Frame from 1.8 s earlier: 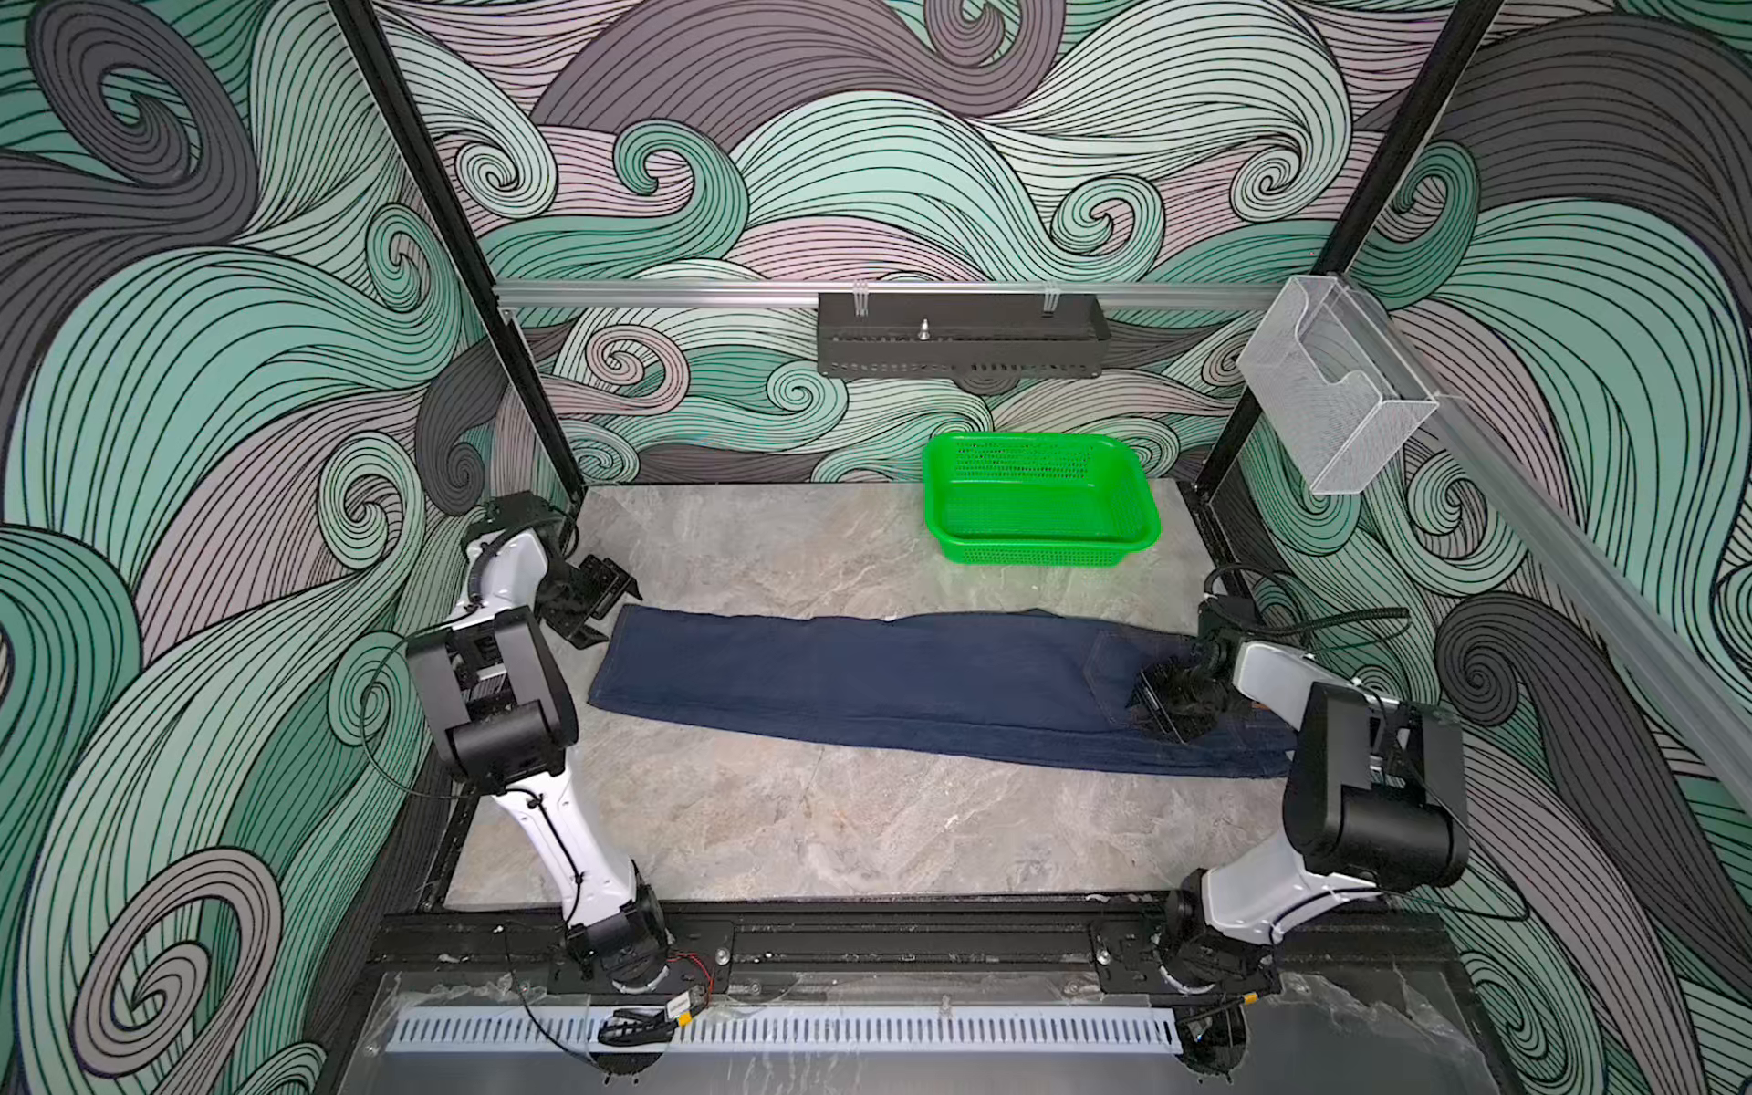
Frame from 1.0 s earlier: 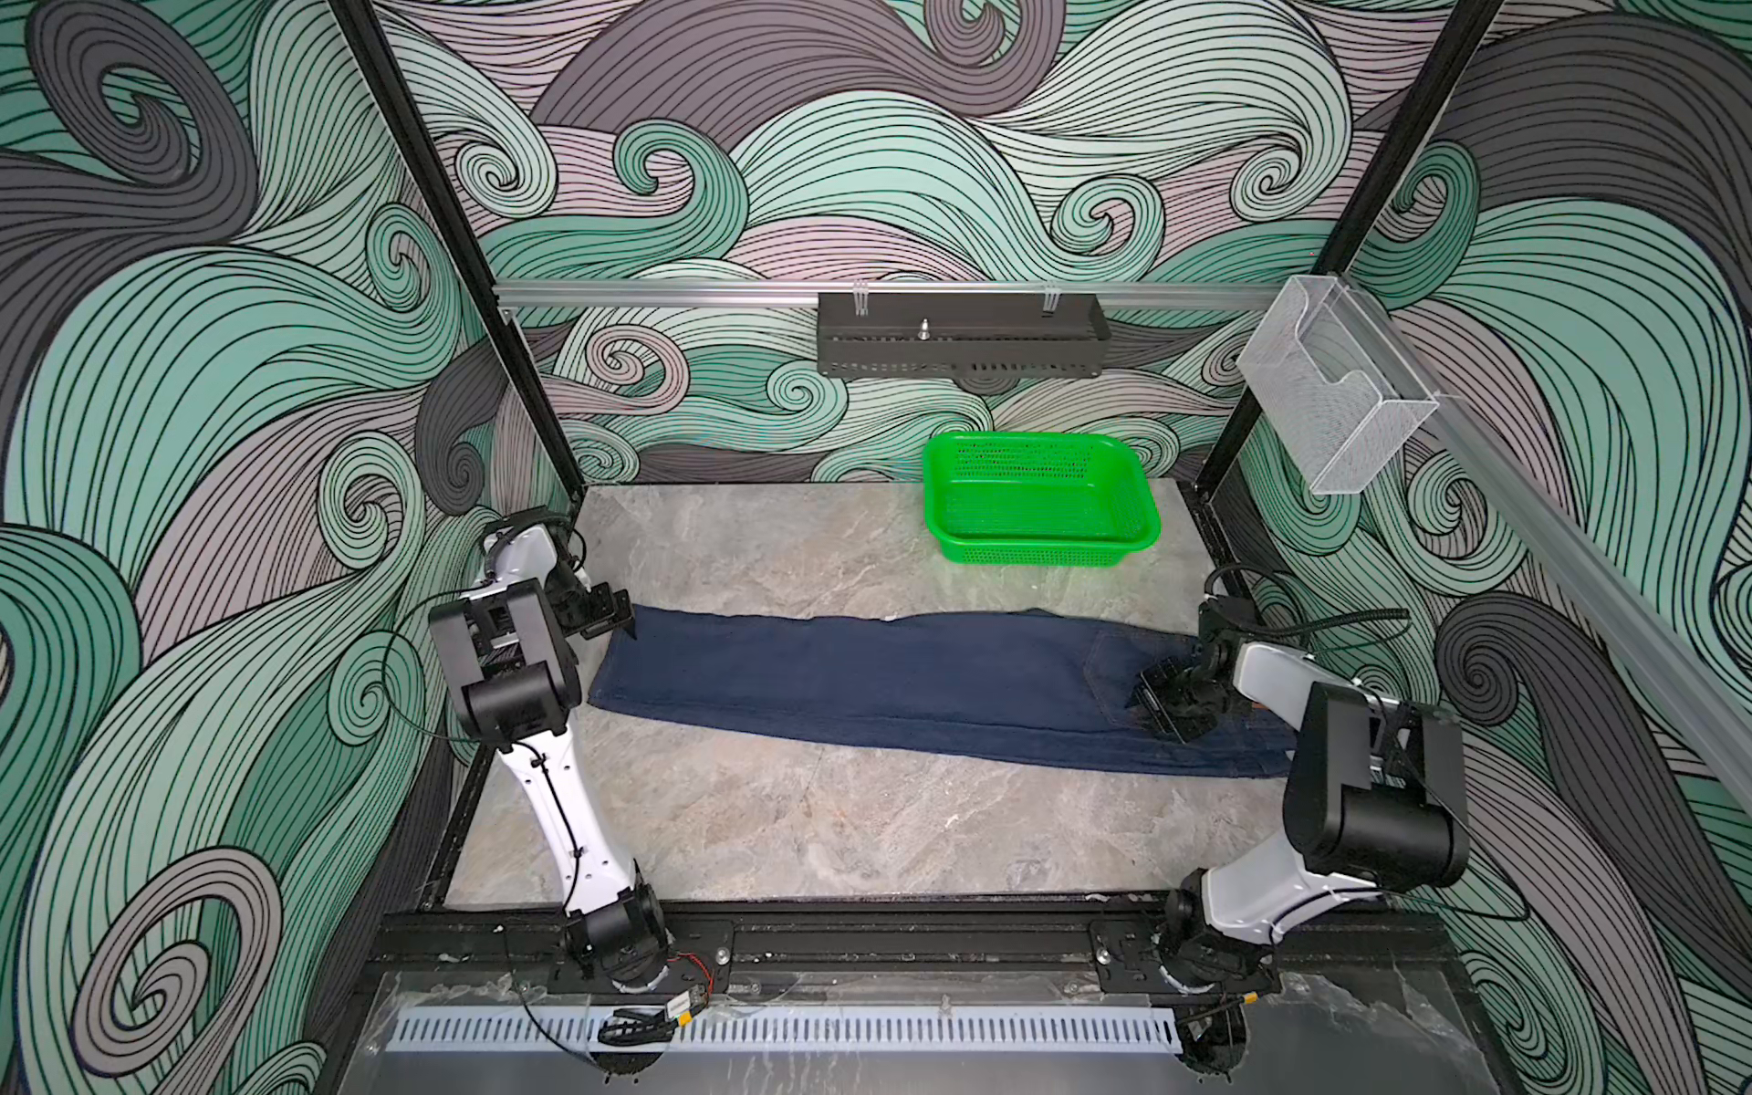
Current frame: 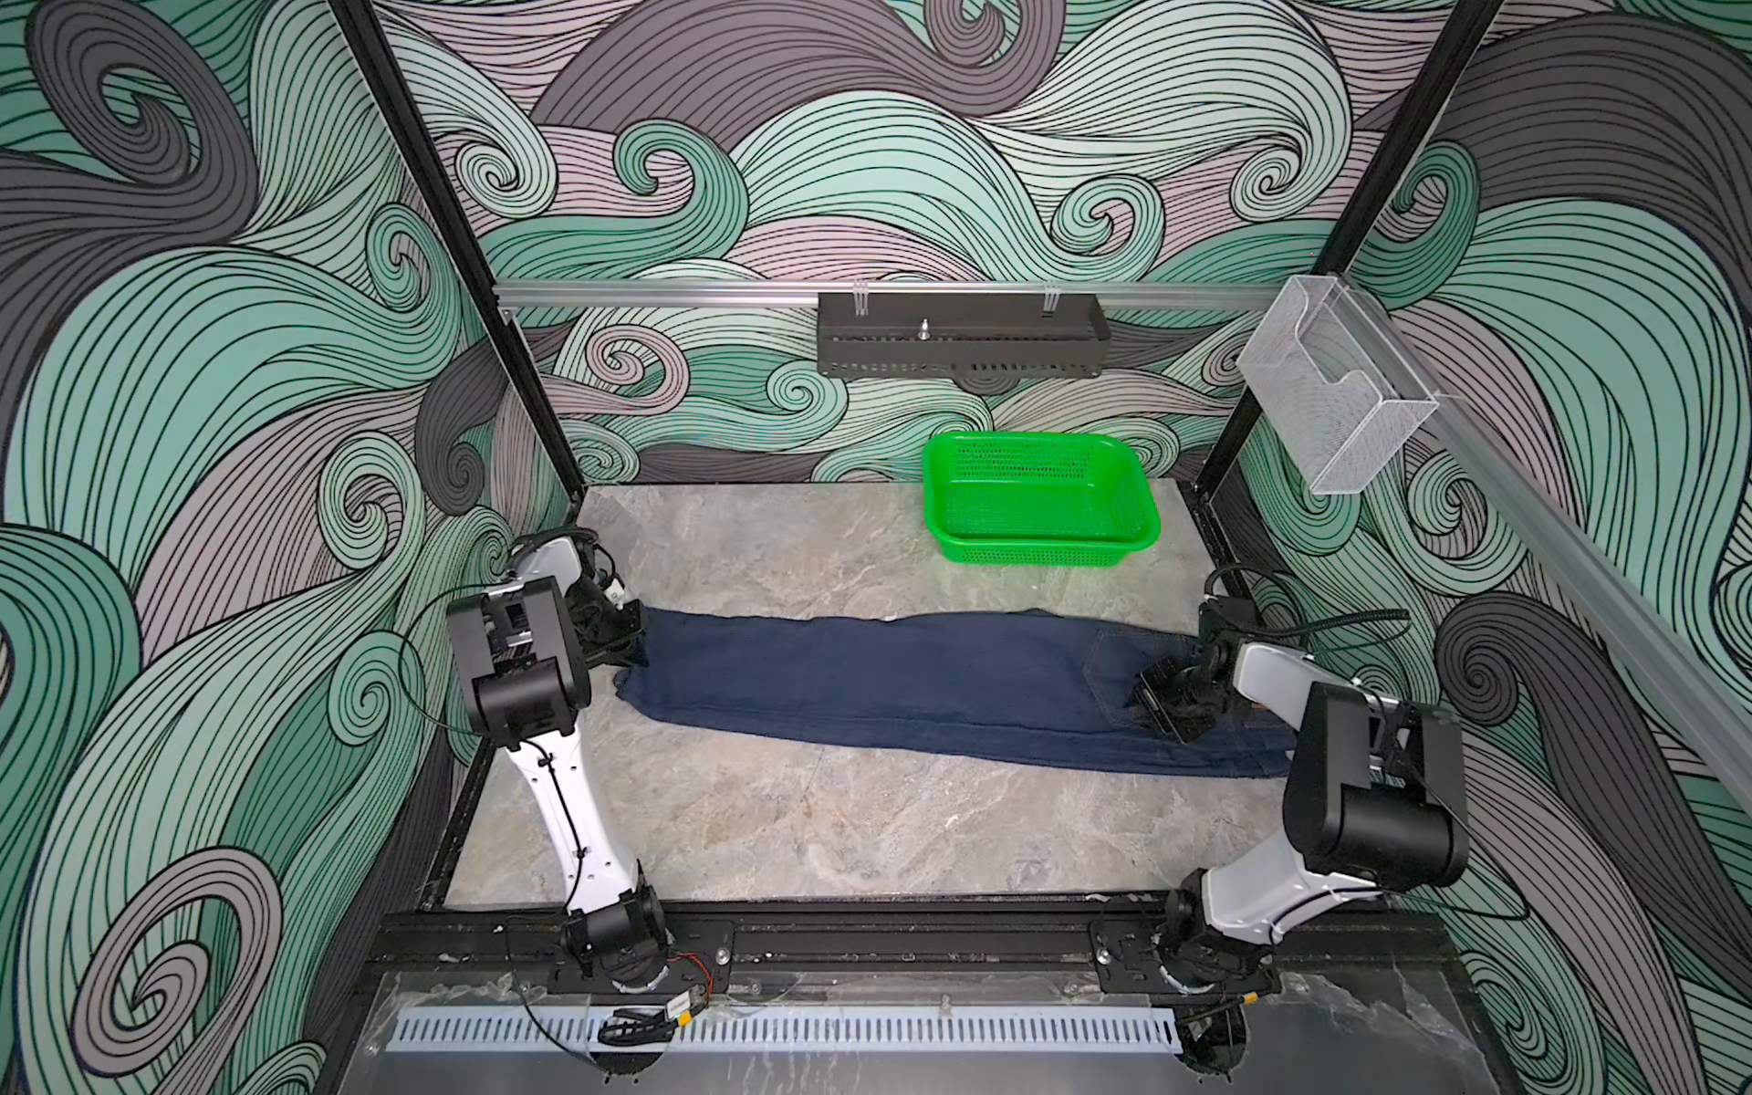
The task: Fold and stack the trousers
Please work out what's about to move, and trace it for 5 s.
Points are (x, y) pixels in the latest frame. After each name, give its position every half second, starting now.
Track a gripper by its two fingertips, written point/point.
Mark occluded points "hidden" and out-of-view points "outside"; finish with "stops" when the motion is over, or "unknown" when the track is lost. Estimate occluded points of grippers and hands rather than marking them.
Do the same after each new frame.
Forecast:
dark blue jeans: (958, 687) (934, 686) (885, 681) (884, 680) (921, 684) (941, 685) stops
robot's left gripper: (646, 665)/(648, 665) (615, 650)/(617, 649) (549, 645)/(551, 644) (578, 613)/(580, 612) (707, 611)/(709, 611) (831, 619)/(833, 618) (881, 642)/(883, 642) (892, 653)/(926, 642) (805, 582)/(860, 566) (711, 657)/(756, 639) (720, 682)/(753, 662)
robot's right gripper: (1127, 706)/(1134, 719) (1102, 705)/(1112, 719) (1093, 659)/(1113, 685) (1124, 672)/(1146, 698) (1123, 682)/(1146, 708) (1126, 678)/(1147, 705) (1127, 676)/(1148, 703) (1127, 676)/(1148, 704) (1104, 671)/(1128, 698) (1114, 664)/(1144, 692) (1123, 665)/(1152, 692)

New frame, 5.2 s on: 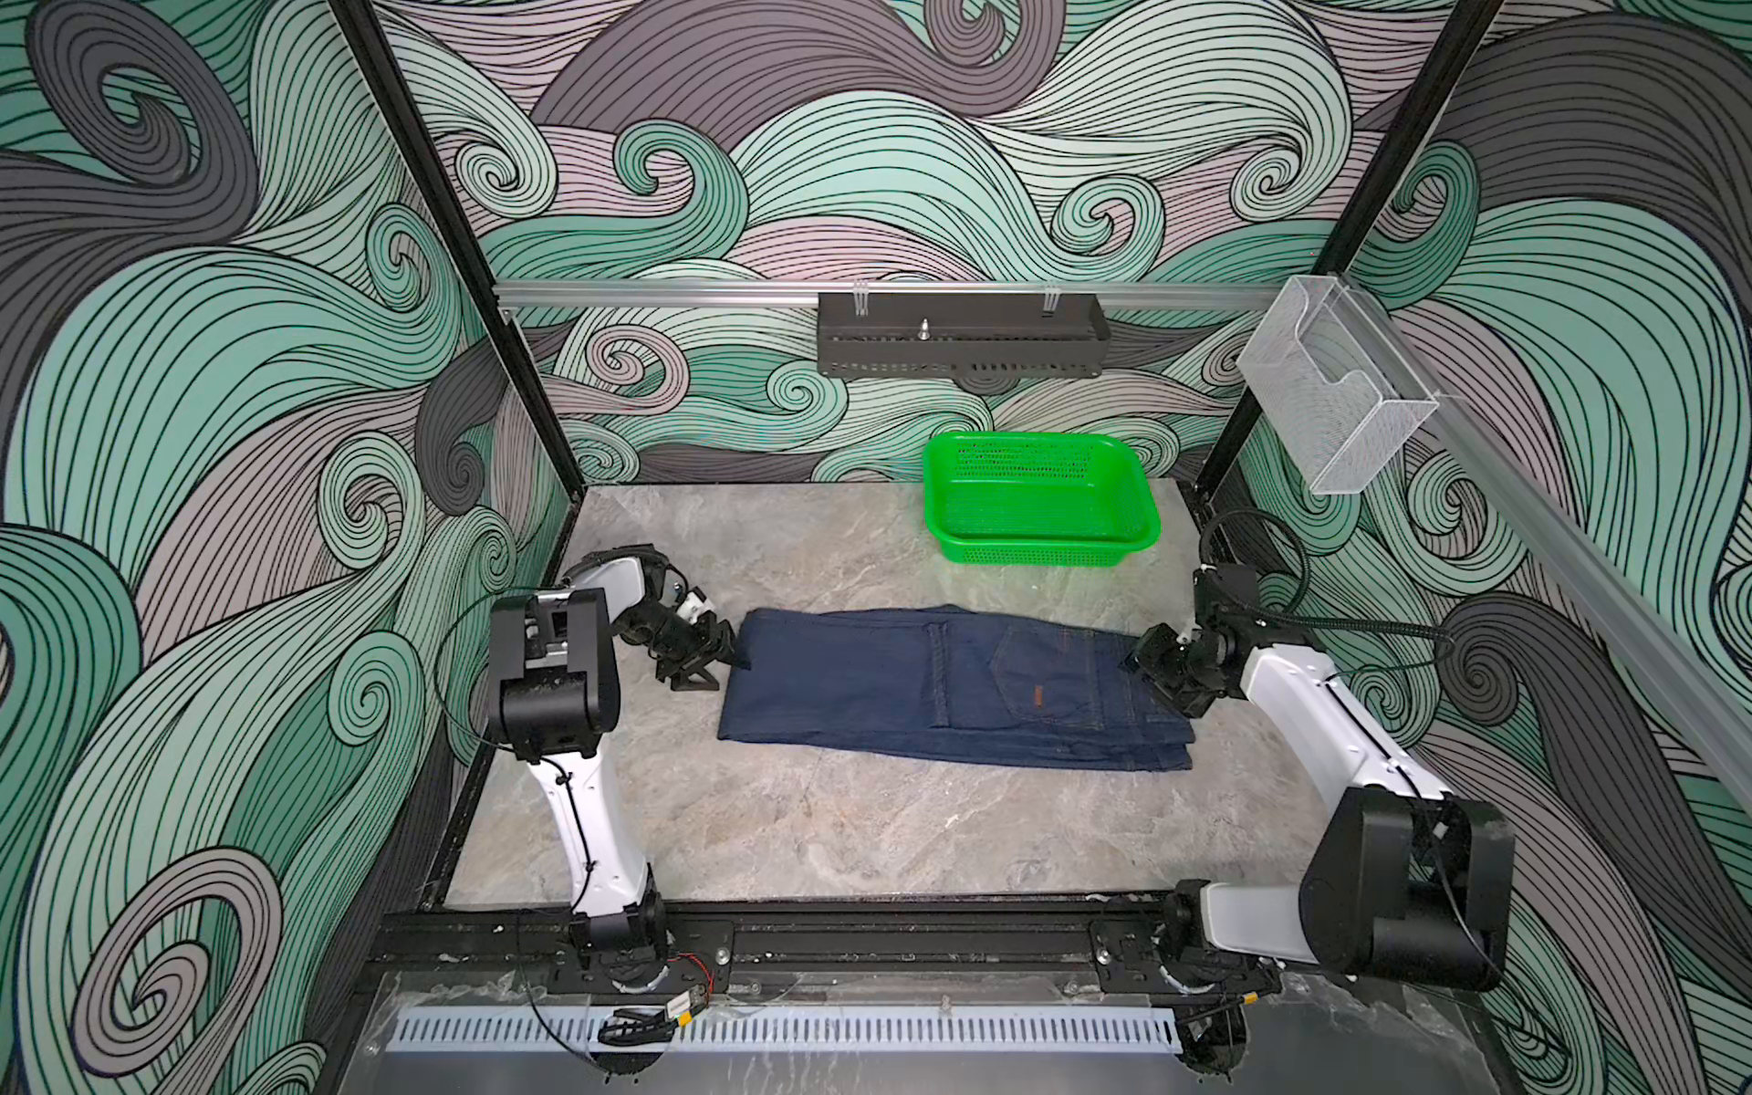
dark blue jeans: (950, 687) (950, 687) (953, 687) (931, 685) (861, 678) (819, 673) (855, 677) (886, 680) (904, 683) stops
robot's left gripper: (719, 686)/(749, 666) (733, 687)/(754, 668) (740, 688)/(757, 674) (748, 685)/(749, 684) (653, 665)/(654, 665) (640, 655)/(641, 655) (722, 634)/(723, 634) (819, 628)/(820, 628) (908, 623)/(909, 623) (961, 636)/(963, 636) (985, 657)/(986, 657)
robot's right gripper: (1122, 665)/(1151, 692) (1122, 666)/(1151, 694) (1119, 671)/(1147, 699) (1120, 672)/(1147, 700) (1119, 667)/(1149, 697) (1084, 660)/(1114, 688) (1042, 676)/(1069, 700) (1020, 672)/(1036, 687) (1014, 675)/(1027, 686) stops

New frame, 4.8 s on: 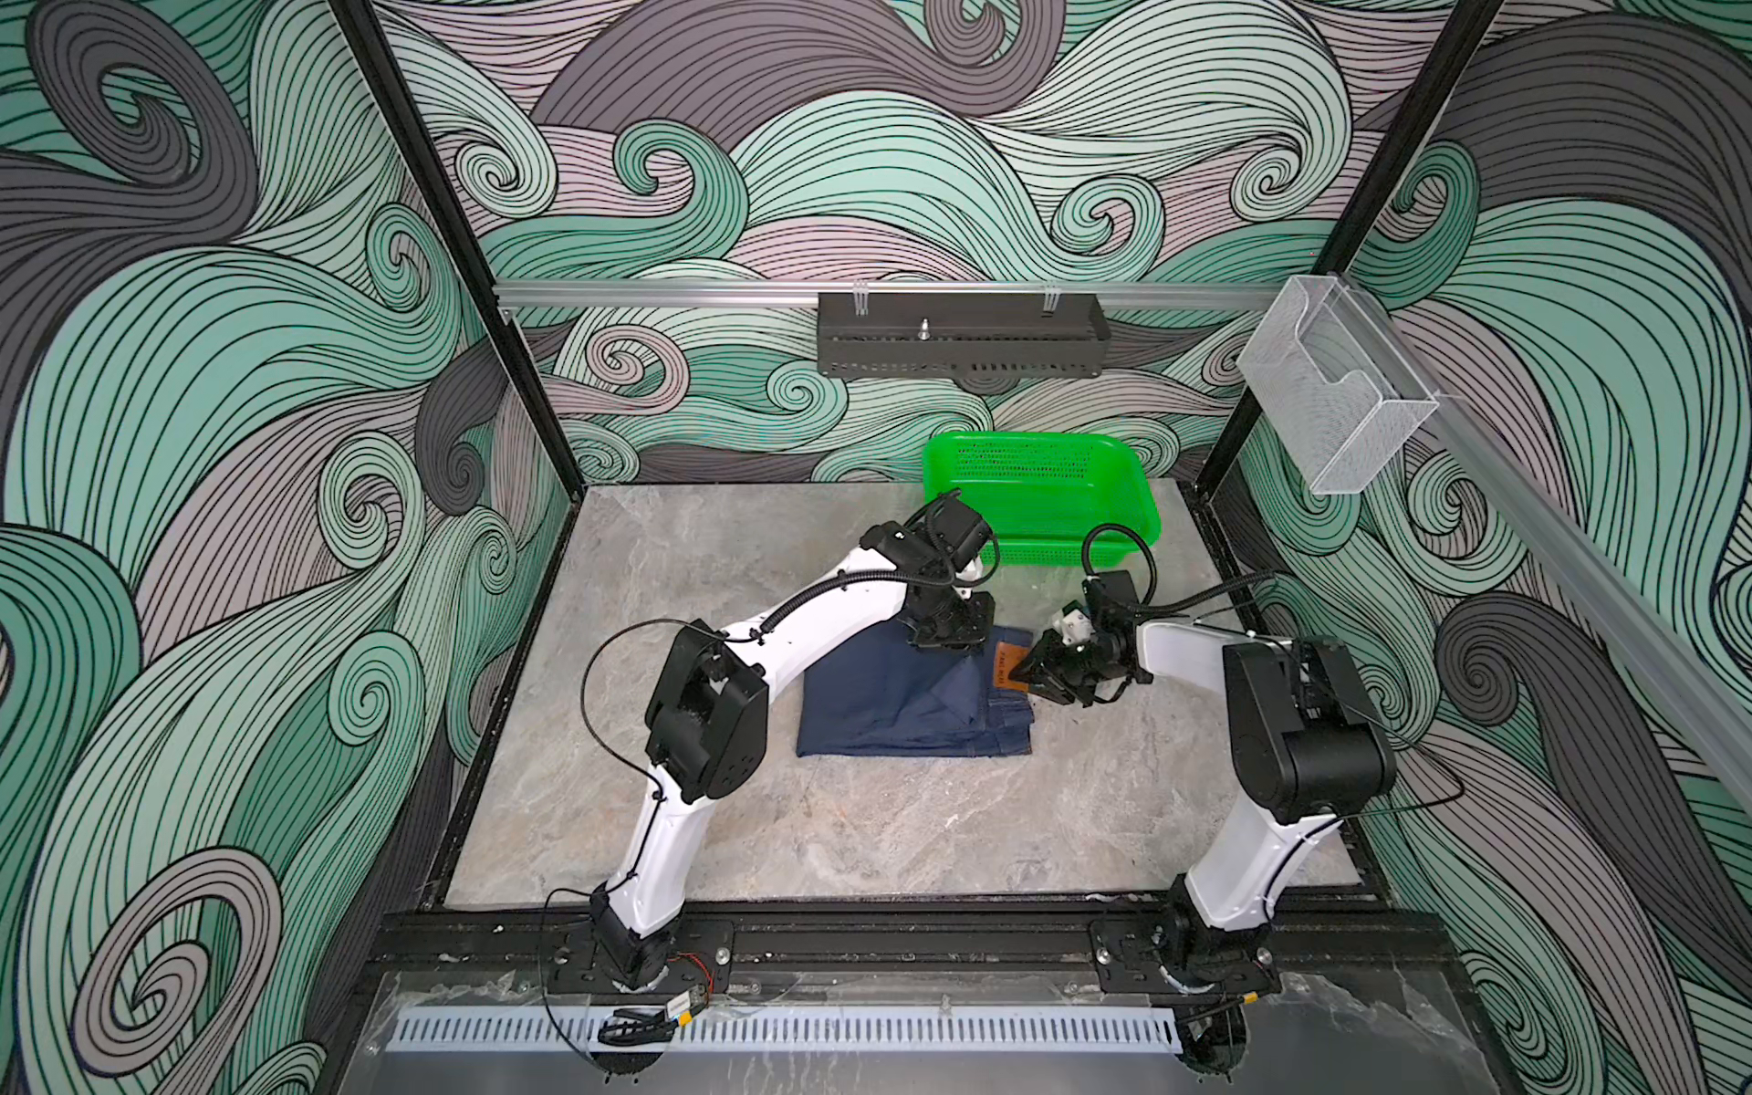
dark blue jeans: (914, 687) (914, 682) (914, 682) (915, 682) (917, 682) (916, 678) (902, 678) (854, 684) stops
robot's left gripper: (981, 652)/(982, 652) (992, 671)/(994, 671) (1002, 678)/(1005, 678) (991, 659)/(1032, 661) (843, 635)/(886, 628) (822, 686)/(863, 675) (796, 692)/(837, 677) (721, 654)/(774, 636) (710, 661)/(776, 643) (776, 722)/(841, 715) (815, 714)/(879, 714)
robot's right gripper: (1010, 677)/(1023, 688) (1010, 678)/(1022, 688) (1007, 679)/(1019, 689) (1048, 653)/(1072, 673) (999, 652)/(1009, 657) (1013, 666)/(1032, 679) (997, 675)/(1015, 686) (957, 676)/(987, 688) (1024, 631)/(1066, 637) (1038, 662)/(1080, 667) (1041, 667)/(1082, 672)

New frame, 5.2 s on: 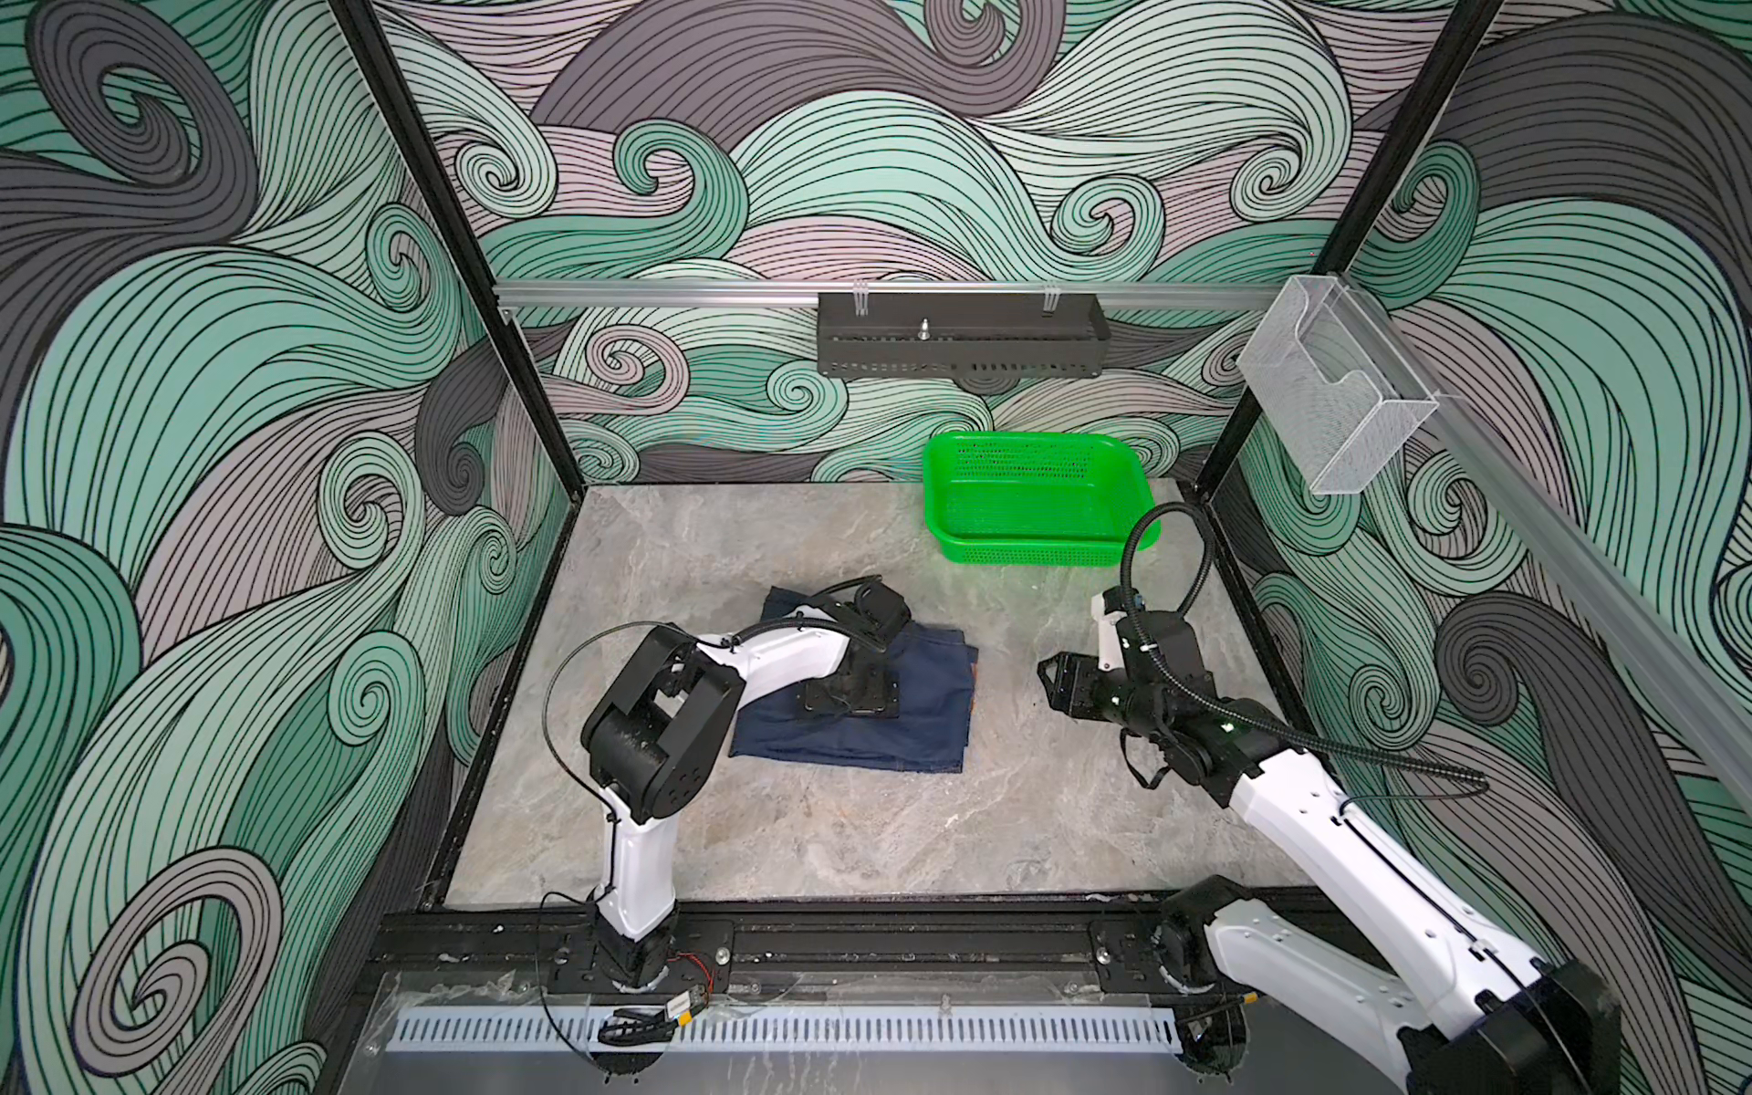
dark blue jeans: (854, 687) (769, 654) (718, 608) (686, 579) (673, 569) (673, 571) (673, 569) (669, 553) (662, 531) stops
robot's left gripper: (815, 710)/(878, 710) (732, 680)/(794, 672) (679, 629)/(738, 619) (654, 583)/(711, 587) (632, 561)/(693, 563) (618, 616)/(681, 591) (626, 660)/(679, 627) (603, 608)/(656, 582) (595, 602)/(653, 577) (577, 600)/(640, 567) (586, 669)/(645, 630)
robot's right gripper: (1040, 667)/(1082, 673) (1041, 660)/(1082, 665) (1050, 636)/(1091, 643) (1037, 624)/(1075, 632) (1028, 623)/(1064, 632) (1022, 623)/(1058, 631) (1022, 630)/(1058, 638) (1020, 633)/(1056, 640) (1039, 621)/(1078, 629) (1088, 615)/(1155, 619) (1115, 642)/(1188, 652)

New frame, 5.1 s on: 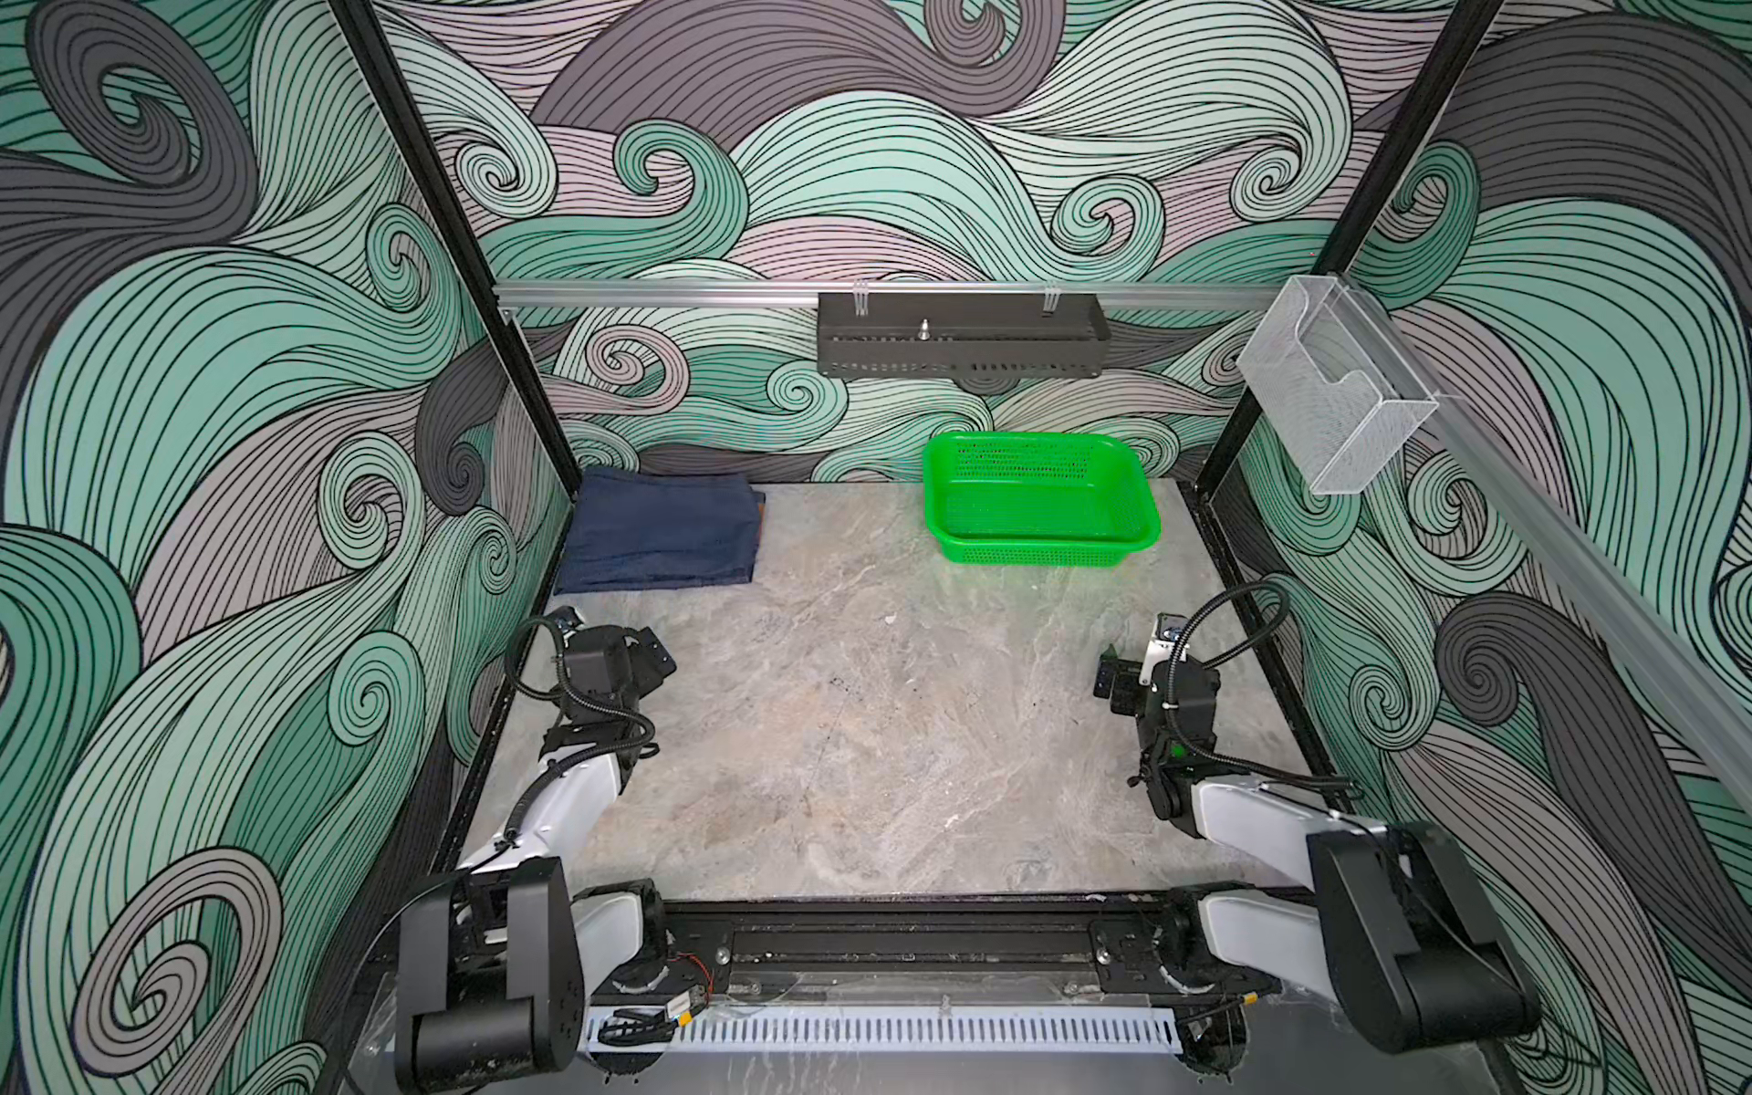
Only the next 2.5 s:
robot's left gripper: (584, 677)/(643, 638) (587, 671)/(648, 639) (603, 650)/(666, 627) (628, 641)/(691, 630) stops

